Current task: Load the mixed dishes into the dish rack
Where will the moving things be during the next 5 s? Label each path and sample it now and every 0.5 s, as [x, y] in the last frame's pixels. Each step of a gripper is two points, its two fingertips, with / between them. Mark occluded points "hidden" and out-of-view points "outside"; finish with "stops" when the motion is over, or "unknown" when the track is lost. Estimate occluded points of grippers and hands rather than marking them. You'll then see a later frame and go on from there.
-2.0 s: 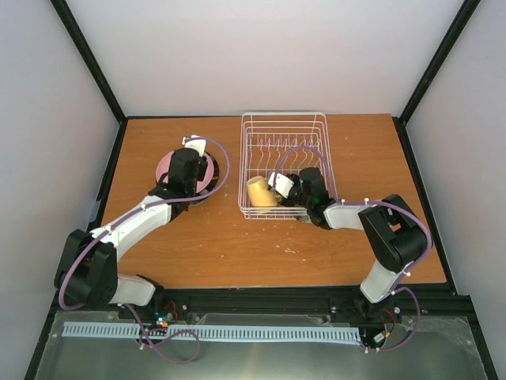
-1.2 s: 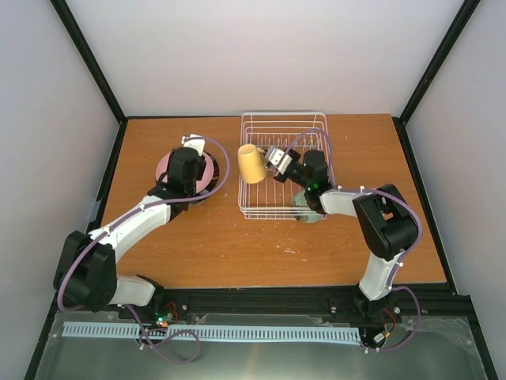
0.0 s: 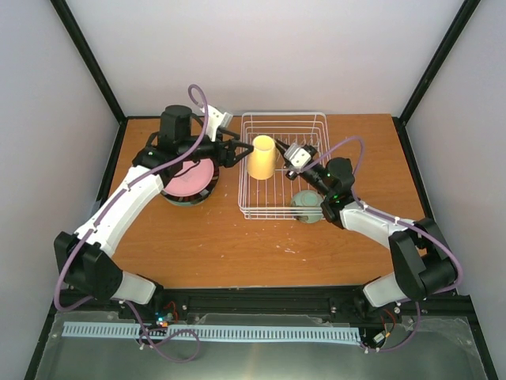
yellow mug: [263, 158] [258, 175] [257, 176] [257, 171] [256, 184] [259, 192] [262, 197] [263, 199] stops
robot's left gripper: [241, 138]/[253, 149] [237, 144]/[250, 152] [229, 141]/[242, 148] [204, 134]/[217, 138] [201, 134]/[215, 138] [198, 135]/[212, 139] [195, 136]/[211, 140] [173, 148]/[189, 150] [163, 170]/[177, 169] [156, 176]/[167, 172] [158, 176]/[168, 173]
robot's right gripper: [275, 142]/[276, 141] [268, 158]/[268, 157] [270, 169]/[270, 169] [263, 151]/[264, 150] [263, 170]/[264, 169] [264, 179]/[265, 172] [271, 185]/[273, 174] [280, 178]/[283, 167] [289, 133]/[297, 126] [283, 127]/[287, 124] [280, 136]/[284, 133]

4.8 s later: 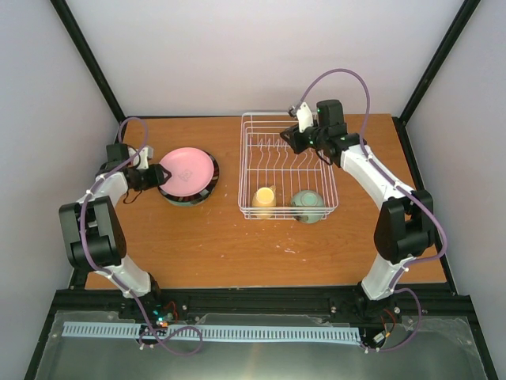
pink plate: [186, 172] [186, 172] [187, 171] [189, 172] [193, 175] [189, 163] [200, 122] [207, 114] [210, 119] [213, 125] [225, 127]
robot's left gripper: [161, 178]/[171, 175] [155, 174]/[165, 171] [158, 181]/[168, 178] [161, 181]/[170, 179] [168, 180]/[169, 180] [162, 165]/[163, 165] [157, 113]/[157, 113] [172, 109]/[173, 109] [178, 115]/[179, 115] [181, 121]/[181, 121] [197, 123]/[198, 123]
robot's right gripper: [281, 135]/[285, 132] [279, 138]/[282, 136] [278, 140]/[282, 138] [277, 142]/[280, 140] [276, 143]/[279, 141] [273, 145]/[276, 143] [256, 137]/[260, 134] [267, 133]/[274, 128] [253, 127]/[259, 125] [242, 126]/[247, 125] [236, 128]/[237, 128]

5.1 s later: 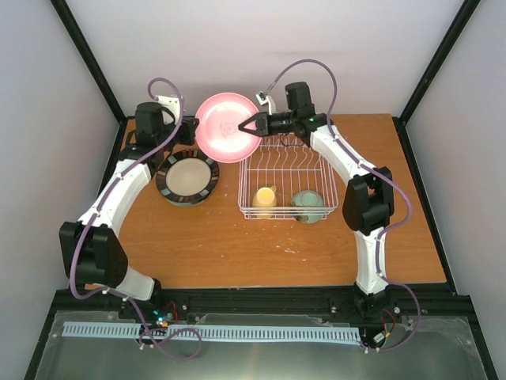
pink plate: [229, 127] [233, 125] [244, 120] [279, 122] [315, 124] [331, 130] [322, 135] [315, 137] [312, 140] [309, 142] [305, 142]
robot's left gripper: [199, 121]/[199, 121] [180, 120]/[203, 120] [177, 116]/[208, 117] [169, 119]/[199, 118] [120, 118]/[151, 111] [118, 127]/[150, 120] [116, 129]/[148, 122] [114, 129]/[147, 124] [116, 130]/[149, 126] [117, 130]/[149, 126] [121, 135]/[150, 130]
robot's right gripper: [238, 128]/[240, 128] [245, 125]/[248, 124] [261, 118]/[264, 117] [280, 121]/[284, 120] [334, 120]/[338, 120] [343, 129]/[347, 130] [330, 135]/[334, 135] [319, 133]/[323, 132] [322, 138]/[326, 138] [313, 140]/[323, 139] [316, 129]/[333, 128]

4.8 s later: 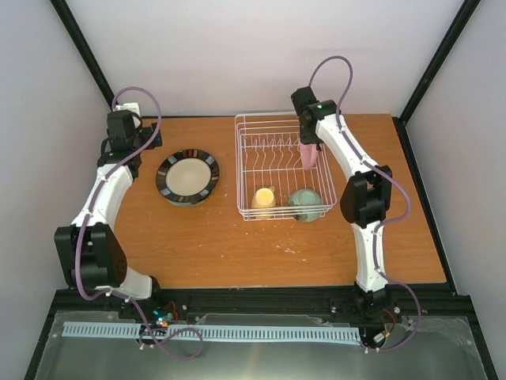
robot's left gripper: [122, 131]/[153, 127] [124, 158]/[146, 149] [138, 175]/[156, 165] [139, 179]/[157, 168] [140, 182]/[158, 171] [139, 182]/[158, 172] [138, 179]/[157, 169] [141, 179]/[158, 170] [149, 186]/[162, 178] [156, 187]/[164, 181] [160, 181]/[162, 180]
robot's right gripper: [315, 138]/[329, 137] [326, 107]/[345, 108] [319, 112]/[334, 112] [285, 121]/[291, 120] [287, 141]/[293, 140] [305, 147]/[311, 146] [300, 132]/[311, 130] [292, 119]/[303, 118] [289, 115]/[300, 114] stops

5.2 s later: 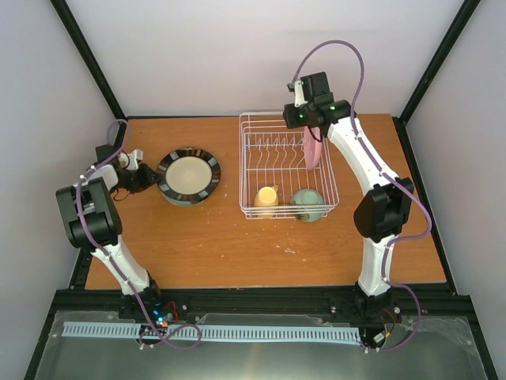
cream plate with dark striped rim: [188, 174] [184, 175] [185, 177] [186, 179] [182, 178] [174, 172] [180, 177] [187, 184] [189, 184] [189, 184] [186, 179]
robot's left gripper: [159, 179]/[161, 177] [154, 176]/[156, 175] [154, 181]/[157, 179] [155, 181]/[155, 181] [150, 175]/[150, 175] [145, 164]/[145, 164] [148, 170]/[148, 170] [155, 180]/[155, 180] [154, 192]/[159, 189] [160, 197]/[164, 195] [156, 180]/[157, 180]
robot's right gripper: [284, 116]/[295, 114] [252, 132]/[261, 129] [230, 155]/[237, 151] [230, 158]/[237, 154] [229, 159]/[236, 155] [213, 174]/[219, 170] [204, 163]/[212, 158] [200, 162]/[209, 157] [193, 162]/[201, 158] [195, 164]/[203, 160] [197, 166]/[204, 162]

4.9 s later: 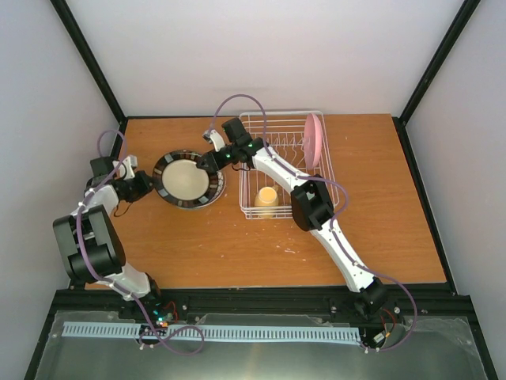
cream plate with dark striped rim: [187, 179] [184, 177] [188, 175] [189, 171] [188, 168] [187, 166] [183, 155] [187, 132] [240, 108] [297, 117] [306, 129]
robot's left gripper: [157, 182]/[158, 181] [154, 177]/[155, 177] [157, 174]/[158, 174] [161, 169]/[161, 168] [159, 155]/[160, 155] [149, 149]/[159, 146] [137, 146]/[149, 142] [133, 144]/[146, 140] [127, 151]/[140, 146] [124, 153]/[138, 147] [123, 154]/[137, 149]
robot's right gripper: [197, 166]/[204, 162] [196, 165]/[204, 161] [201, 158]/[209, 155] [204, 156]/[209, 154] [207, 153]/[207, 153] [204, 157]/[204, 157] [200, 144]/[201, 144] [203, 119]/[204, 119] [260, 100]/[262, 99] [313, 106]/[315, 105] [319, 120]/[321, 120]

